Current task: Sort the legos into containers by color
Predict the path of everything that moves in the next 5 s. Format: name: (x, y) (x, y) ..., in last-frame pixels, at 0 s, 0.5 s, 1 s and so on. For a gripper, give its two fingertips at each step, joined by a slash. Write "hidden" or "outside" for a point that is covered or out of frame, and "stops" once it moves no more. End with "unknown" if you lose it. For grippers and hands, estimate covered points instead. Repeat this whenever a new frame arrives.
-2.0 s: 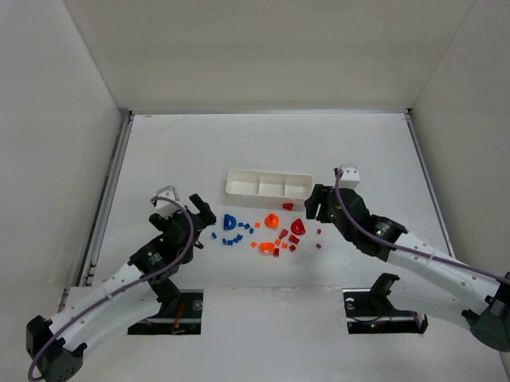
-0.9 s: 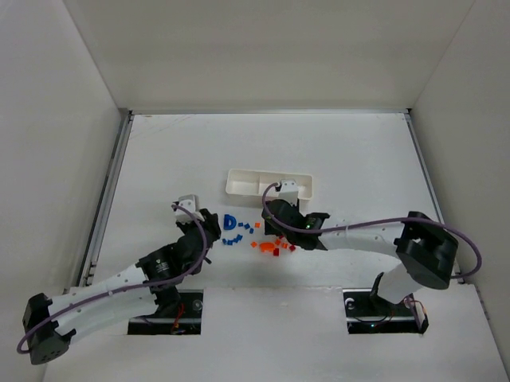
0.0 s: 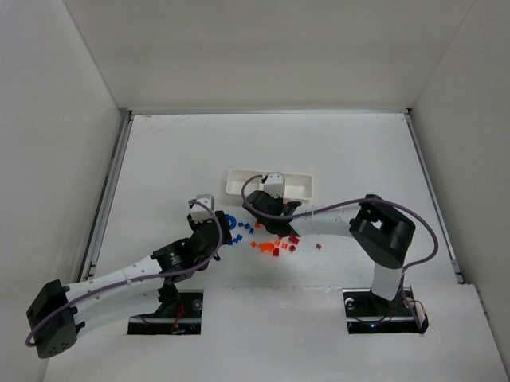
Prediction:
orange round lego piece: hidden hidden hidden (238, 175) (245, 187) stops
blue arch lego: (229, 222) (229, 222) (229, 222) (229, 222) (229, 222) hidden hidden (232, 216) (267, 199) (294, 190) (300, 193)
robot's left gripper: (213, 222)/(227, 221) (210, 223)/(225, 221) (210, 223)/(225, 221) (211, 225)/(224, 223) (215, 226)/(228, 224) (218, 222)/(230, 220) (224, 216)/(230, 215) (225, 214)/(230, 213) (250, 190)/(255, 190) (289, 183)/(294, 183) (289, 183)/(300, 183)
robot's right gripper: (263, 211)/(272, 210) (269, 214)/(273, 214) (267, 206)/(270, 206) (240, 173)/(243, 173) (237, 171)/(245, 171) (248, 174)/(259, 174) (266, 193)/(278, 194) (307, 191)/(319, 194) (333, 203)/(336, 205) stops

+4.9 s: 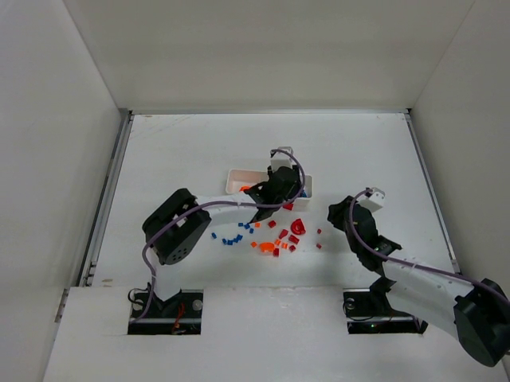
red arch lego: (298, 227) (298, 227) (298, 227) (298, 227) (298, 227) (298, 224) (291, 196) (271, 190) stops
orange curved lego piece: (267, 247) (267, 247) (267, 247) (267, 247) (267, 247) (266, 247) hidden hidden hidden (257, 217) (247, 186)
robot's left gripper: (289, 183)/(300, 183) (261, 214)/(269, 216) (258, 237)/(270, 241) (257, 244)/(275, 251) (259, 246)/(276, 254) (258, 243)/(276, 250) (259, 243)/(275, 249) (260, 243)/(274, 249) (262, 242)/(273, 246) (262, 241)/(269, 244) (255, 225)/(263, 227)
robot's right gripper: (330, 205)/(337, 209) (303, 221)/(312, 222) (296, 224)/(307, 224) (294, 221)/(303, 221) (296, 224)/(306, 224) (298, 223)/(300, 223) (300, 211)/(303, 211) (283, 189)/(286, 189) (270, 180)/(278, 180) (276, 178)/(286, 178) (284, 187)/(293, 188)

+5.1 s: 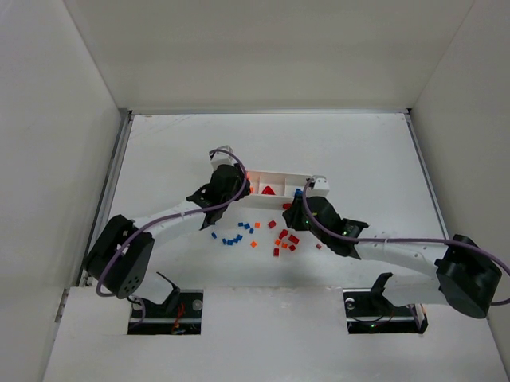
small red square lego: (272, 224) hidden hidden hidden hidden hidden hidden (277, 192) (277, 192) hidden hidden
robot's left gripper: (241, 184)/(248, 182) (239, 184)/(251, 181) (232, 192)/(245, 189) (209, 220)/(223, 217) (203, 228)/(216, 224) (207, 232)/(219, 229) (208, 235)/(217, 232) (211, 233)/(216, 232) (220, 224)/(223, 223) (276, 185)/(280, 185) (292, 183)/(304, 183)
robot's right gripper: (284, 213)/(289, 213) (270, 223)/(282, 222) (265, 222)/(275, 221) (264, 222)/(272, 221) (267, 215)/(272, 215) (272, 183)/(279, 184) (263, 190)/(274, 190) (260, 210)/(271, 209) (287, 208)/(297, 209) (318, 208)/(324, 210) (318, 212)/(325, 215)

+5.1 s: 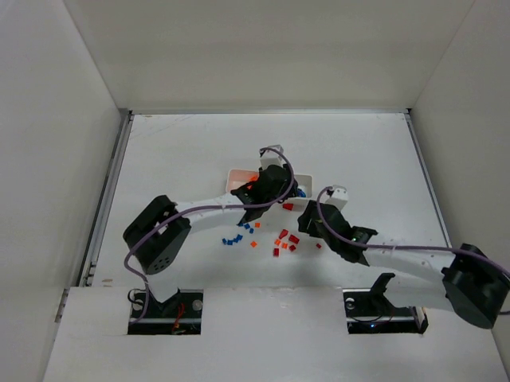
robot's left gripper: (284, 184)/(296, 183) (246, 197)/(258, 195) (241, 209)/(252, 208) (243, 212)/(254, 211) (240, 215)/(252, 214) (248, 231)/(259, 232) (244, 236)/(256, 238) (245, 241)/(256, 244) (251, 240)/(259, 242) (253, 242)/(258, 244) (248, 238)/(252, 239)
robot's right gripper: (299, 218)/(313, 221) (282, 206)/(296, 210) (282, 203)/(293, 208) (284, 202)/(291, 205) (285, 211)/(293, 213) (281, 186)/(289, 188) (268, 179)/(279, 180) (273, 185)/(283, 186) (282, 199)/(291, 200) (277, 210)/(290, 211) (278, 222)/(290, 221)

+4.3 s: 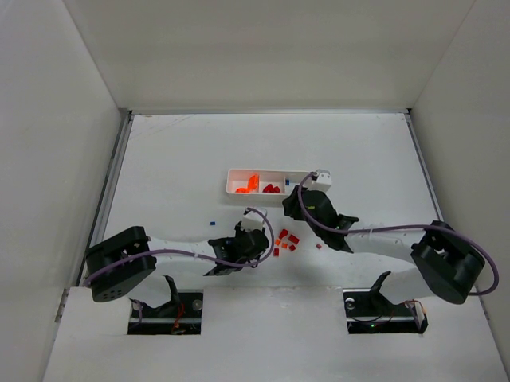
robot's left gripper: (251, 241)/(258, 243) (253, 243)/(257, 245) (246, 224)/(250, 225) (242, 182)/(246, 181) (237, 182)/(248, 180) (232, 183)/(246, 181) (209, 218)/(224, 215) (215, 231)/(228, 229) (217, 237)/(229, 235) (219, 240)/(228, 239) (221, 240)/(228, 239)
robot's right gripper: (284, 201)/(294, 202) (278, 217)/(292, 217) (277, 226)/(291, 224) (275, 236)/(290, 232) (276, 232)/(288, 230) (275, 233)/(288, 229) (275, 236)/(286, 233) (278, 227)/(286, 225) (270, 184)/(278, 183) (268, 181)/(282, 180) (260, 211)/(269, 209)

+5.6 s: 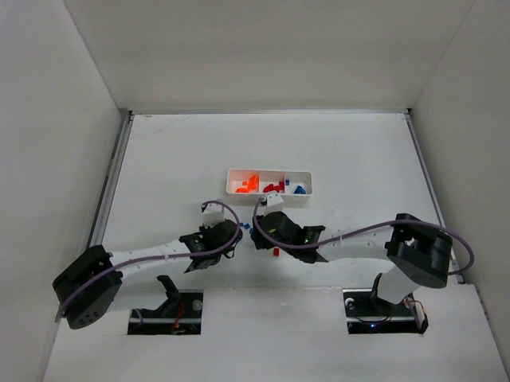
robot's left gripper: (222, 239)/(227, 239) (221, 235)/(225, 235) (213, 221)/(217, 220) (219, 207)/(223, 206) (240, 193)/(244, 192) (265, 183)/(269, 183) (292, 179)/(296, 179) (297, 178)/(304, 178) (285, 185)/(292, 185) (269, 226)/(279, 229) (267, 241)/(280, 248)
robot's right gripper: (252, 234)/(261, 231) (249, 236)/(258, 233) (251, 228)/(257, 226) (253, 227)/(256, 226) (273, 197)/(276, 197) (299, 181)/(307, 182) (322, 184)/(327, 186) (330, 191)/(335, 193) (320, 201)/(322, 201) (318, 225)/(327, 228) (317, 229)/(326, 232)

